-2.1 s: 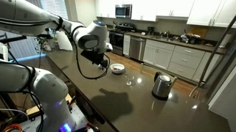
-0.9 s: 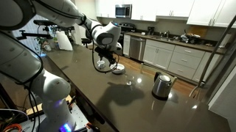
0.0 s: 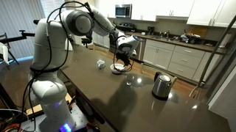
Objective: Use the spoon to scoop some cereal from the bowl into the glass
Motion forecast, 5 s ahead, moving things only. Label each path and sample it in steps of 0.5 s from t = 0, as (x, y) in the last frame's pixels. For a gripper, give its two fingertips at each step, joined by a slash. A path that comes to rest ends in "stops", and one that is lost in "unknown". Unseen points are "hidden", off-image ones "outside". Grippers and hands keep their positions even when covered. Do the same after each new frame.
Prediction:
gripper: (124, 67)/(117, 62) (126, 68)/(120, 63) (127, 67)/(121, 62) (130, 69)/(124, 64) (127, 71)/(122, 65) (127, 71)/(123, 65) (126, 71)/(122, 64) (124, 70)/(121, 64) (124, 70)/(121, 64) (123, 69)/(121, 66) (122, 67)/(122, 67)

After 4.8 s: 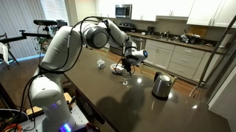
gripper: (122, 68)/(121, 67) (122, 66)/(122, 66) (122, 64)/(121, 64) (122, 64)/(122, 64) (124, 65)/(124, 64) (126, 63)/(126, 63) (127, 61)/(126, 61) (126, 62)/(126, 61) (125, 63)/(125, 63) (124, 64)/(123, 64) (121, 64)/(120, 64)

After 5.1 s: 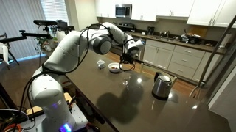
metal spoon: (119, 67) (118, 67) (119, 65) (122, 63) (124, 59) (124, 56) (124, 59) (125, 63) (127, 66) (128, 67) (129, 68)
gripper: (120, 64)/(120, 64) (122, 64)/(122, 63) (124, 63)/(124, 63) (125, 62)/(125, 61) (126, 58)/(126, 58) (126, 55)/(125, 55) (126, 58)/(126, 57) (128, 61)/(128, 61) (129, 65)/(129, 64) (131, 65)/(130, 65) (132, 67)/(131, 66)

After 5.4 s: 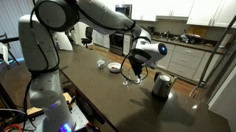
metal spoon: (130, 69) (130, 73) (130, 74) (129, 74) (128, 73) (126, 71) (125, 67) (123, 64) (119, 61) (116, 65) (116, 67)
gripper: (133, 68)/(132, 68) (133, 71)/(132, 71) (132, 73)/(132, 72) (131, 71)/(131, 71) (129, 71)/(129, 71) (129, 69)/(128, 69) (128, 65)/(128, 65) (124, 57)/(124, 57) (120, 57)/(120, 57) (119, 63)/(118, 62) (118, 66)/(118, 66)

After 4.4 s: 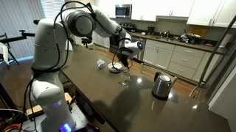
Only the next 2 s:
metal spoon: (116, 65) (116, 67) (118, 67) (120, 67) (121, 67)
gripper: (119, 61)/(119, 61) (118, 66)/(118, 65) (119, 67)/(118, 66) (121, 70)/(118, 66) (123, 67)/(122, 65)

